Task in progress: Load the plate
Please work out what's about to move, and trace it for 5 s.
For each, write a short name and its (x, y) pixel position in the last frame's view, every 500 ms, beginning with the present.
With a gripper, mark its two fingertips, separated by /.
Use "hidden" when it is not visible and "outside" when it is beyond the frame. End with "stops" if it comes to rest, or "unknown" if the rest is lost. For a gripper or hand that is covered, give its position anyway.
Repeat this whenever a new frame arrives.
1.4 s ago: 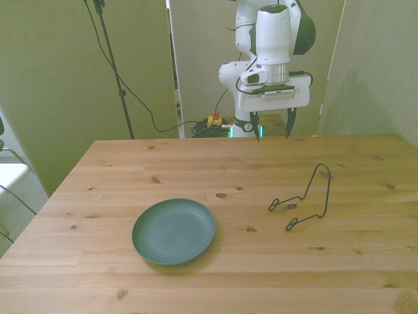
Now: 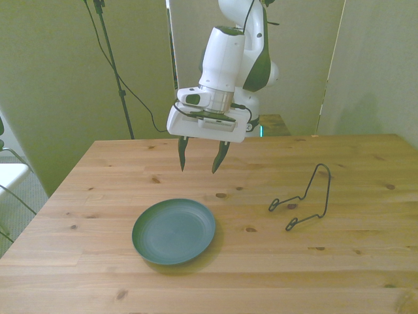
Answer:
teal round plate: (174, 232) (174, 232) (174, 232) (173, 234) (172, 241) (161, 243) (168, 233) (215, 186) (265, 175) (283, 173) (301, 172)
robot gripper: (182, 171)/(213, 173) (169, 195)/(199, 194) (160, 203)/(186, 202) (162, 208)/(180, 204) (180, 218)/(189, 213) (184, 222)/(188, 219) (196, 211)/(198, 210) (240, 161)/(242, 159) (281, 144)/(283, 142) (294, 141)/(296, 139) (307, 138)/(309, 136)

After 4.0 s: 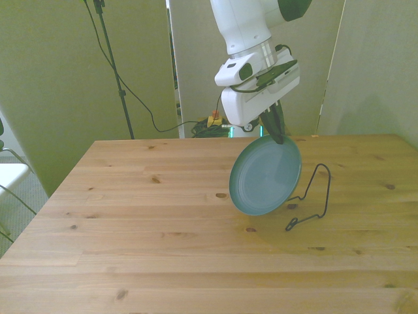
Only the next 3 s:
teal round plate: (265, 175) (283, 173) (301, 172) (315, 171) (319, 173) (321, 176) (321, 180)
black wire plate stand: (305, 200) (305, 200) (305, 200) (305, 200) (308, 200) (311, 200) (314, 200)
robot gripper: (281, 144)/(283, 142) (294, 141)/(296, 139) (307, 138)/(309, 136) (317, 135)/(319, 133) (320, 138)/(322, 136) (322, 141)/(323, 139) (322, 144)/(324, 143)

